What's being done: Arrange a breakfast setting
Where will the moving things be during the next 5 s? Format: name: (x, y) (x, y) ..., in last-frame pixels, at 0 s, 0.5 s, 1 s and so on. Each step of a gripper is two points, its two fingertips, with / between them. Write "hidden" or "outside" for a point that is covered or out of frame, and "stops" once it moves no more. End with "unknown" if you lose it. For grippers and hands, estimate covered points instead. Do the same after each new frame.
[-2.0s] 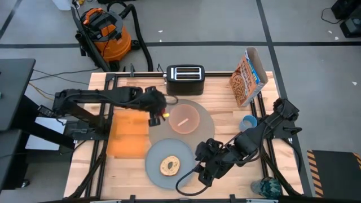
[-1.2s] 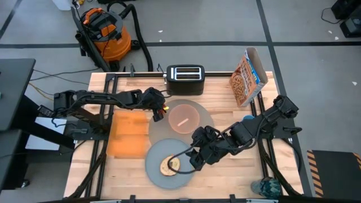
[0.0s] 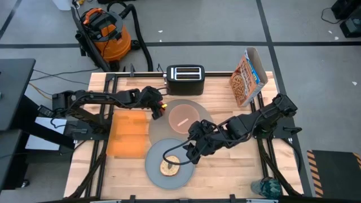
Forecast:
orange Cheerios cereal box: (248, 78) (248, 78) (248, 78) (248, 78) (248, 78) (247, 78) (243, 79) (240, 74) (230, 88) (224, 105) (218, 113)
robot's left gripper: (160, 101)/(163, 105) (163, 95)/(165, 99) (158, 91)/(160, 96) (158, 106)/(159, 111) (163, 109)/(163, 114) (170, 104)/(171, 110) (171, 100)/(172, 106) (172, 98)/(174, 103) (172, 92)/(175, 102) (188, 98)/(190, 108) (194, 103)/(195, 113)
robot's right gripper: (183, 147)/(188, 139) (181, 146)/(186, 138) (213, 83)/(221, 79) (239, 57)/(253, 54) (249, 63)/(265, 60) (243, 74)/(256, 72) (244, 76)/(247, 75) (244, 72)/(244, 72) (234, 85)/(234, 85) (230, 105)/(230, 105) (225, 111)/(225, 111)

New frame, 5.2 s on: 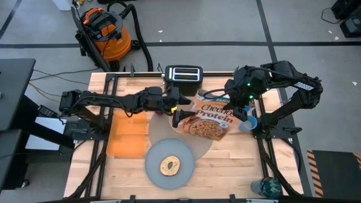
orange Cheerios cereal box: (215, 114) (211, 109) (204, 97) (184, 66) (169, 41) (174, 43) (179, 44) (183, 45) (196, 62) (210, 88) (216, 107)
robot's left gripper: (195, 103)/(196, 113) (196, 109)/(196, 110) (192, 99)/(192, 99) (170, 62)/(170, 62) (156, 49)/(156, 50) (162, 53)/(162, 53) (172, 58)/(171, 60) (174, 61)/(173, 70) (146, 87)/(144, 97) (132, 85)/(137, 90) (150, 91)/(155, 94)
robot's right gripper: (223, 110)/(223, 110) (218, 111)/(218, 110) (230, 84)/(229, 75) (240, 76)/(241, 67) (202, 83)/(203, 72) (204, 75)/(203, 58) (210, 64)/(210, 51) (212, 64)/(212, 55) (224, 73)/(224, 64) (233, 97)/(232, 90) (234, 109)/(233, 101)

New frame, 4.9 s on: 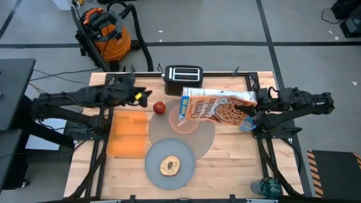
orange Cheerios cereal box: (217, 106) (212, 112) (206, 111) (200, 111) (195, 114) (195, 115) (198, 115) (200, 116) stops
robot's left gripper: (146, 88)/(152, 91) (154, 99)/(159, 102) (156, 102)/(161, 105) (157, 99)/(161, 104) stops
robot's right gripper: (234, 107)/(234, 100) (228, 113)/(228, 105) (222, 110)/(221, 101) (217, 109)/(216, 101) (211, 111)/(208, 103) (210, 110)/(208, 102) (219, 109)/(216, 100) (216, 112)/(213, 103) (217, 107)/(215, 98) (221, 113)/(218, 104) (220, 112)/(218, 103)

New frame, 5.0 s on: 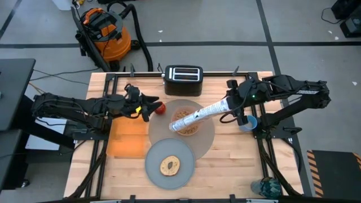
orange Cheerios cereal box: (202, 114) (204, 112) (204, 111) (205, 109) (213, 105) (222, 101) (231, 96) (240, 81) (252, 62) (236, 70) (226, 76)
robot's left gripper: (160, 99)/(163, 103) (160, 100)/(163, 104) (160, 99)/(163, 104) (160, 98)/(163, 103) (160, 93)/(161, 98) (153, 85)/(151, 91) (152, 84)/(151, 91) (152, 83)/(152, 90) (174, 92)/(176, 98) (199, 89)/(204, 100) (208, 84)/(212, 95)
robot's right gripper: (220, 112)/(218, 103) (224, 111)/(222, 102) (219, 110)/(217, 101) (225, 105)/(224, 96) (230, 106)/(230, 98) (239, 103)/(239, 96) (248, 98)/(248, 90) (260, 88)/(258, 80) (273, 82)/(266, 74) (254, 86)/(249, 79) (247, 90)/(243, 82)

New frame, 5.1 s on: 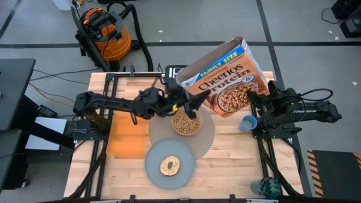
orange Cheerios cereal box: (225, 77) (222, 72) (190, 70) (135, 68) (120, 68) (113, 73) (115, 73) (118, 76) stops
robot's left gripper: (207, 81)/(210, 92) (204, 78)/(204, 79) (179, 74)/(179, 74) (130, 70)/(131, 70) (116, 76)/(117, 76) (110, 79)/(112, 79) (111, 81)/(119, 81) (112, 76)/(121, 76) (111, 72)/(121, 72) (114, 78)/(124, 76) (115, 80)/(125, 77)
robot's right gripper: (246, 91)/(242, 83) (242, 92)/(238, 82) (232, 95)/(232, 80) (231, 91)/(232, 78) (213, 94)/(216, 81) (202, 97)/(205, 83) (201, 99)/(204, 85) (201, 103)/(202, 89) (205, 107)/(210, 95) (212, 104)/(219, 94) (213, 103)/(220, 94)

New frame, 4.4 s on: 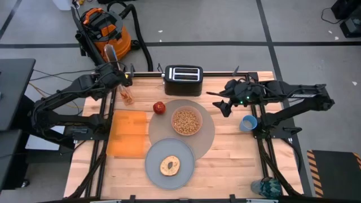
robot's left gripper: (114, 76)/(123, 75) (116, 82)/(126, 79) (113, 75)/(123, 72) (113, 74)/(123, 71) (113, 74)/(123, 71) (116, 76)/(126, 73) (118, 73)/(129, 71) (120, 70)/(130, 68) (113, 68)/(123, 67) (120, 71)/(129, 73) (123, 72)/(132, 75)
robot's right gripper: (212, 103)/(219, 94) (213, 103)/(220, 94) (213, 104)/(220, 94) (214, 104)/(220, 94) (214, 104)/(220, 94) (213, 104)/(220, 94) (214, 104)/(220, 94) (218, 107)/(225, 98) (230, 114)/(240, 107) (237, 127)/(248, 121) (238, 127)/(244, 125)

